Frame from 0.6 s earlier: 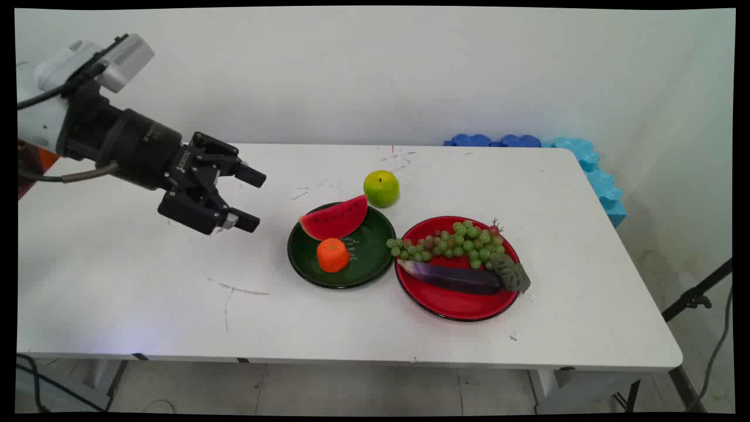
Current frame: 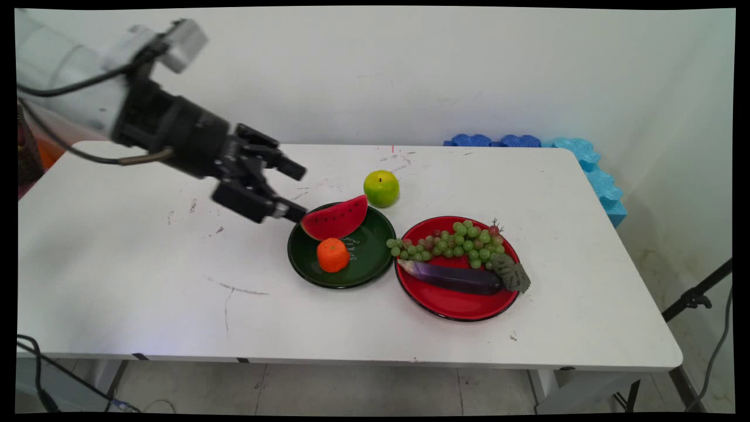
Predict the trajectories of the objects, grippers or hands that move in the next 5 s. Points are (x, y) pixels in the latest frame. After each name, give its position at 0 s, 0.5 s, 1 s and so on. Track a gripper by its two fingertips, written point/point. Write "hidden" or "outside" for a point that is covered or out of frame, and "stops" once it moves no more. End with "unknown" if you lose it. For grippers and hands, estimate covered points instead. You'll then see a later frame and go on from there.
purple eggplant: (452, 278) (452, 278) (452, 278) (452, 278) (453, 278) (456, 278) (459, 279) (459, 280) (456, 281) (453, 267) (420, 275)
black robot gripper: (304, 173)/(305, 216) (360, 203)/(364, 244) (416, 232)/(423, 271) (447, 252)/(456, 291) (458, 263)/(468, 302) (461, 263)/(471, 301) (465, 264)/(474, 301) (465, 266)/(472, 297) (462, 271)/(465, 292) (462, 256)/(466, 276) (429, 265)/(431, 285)

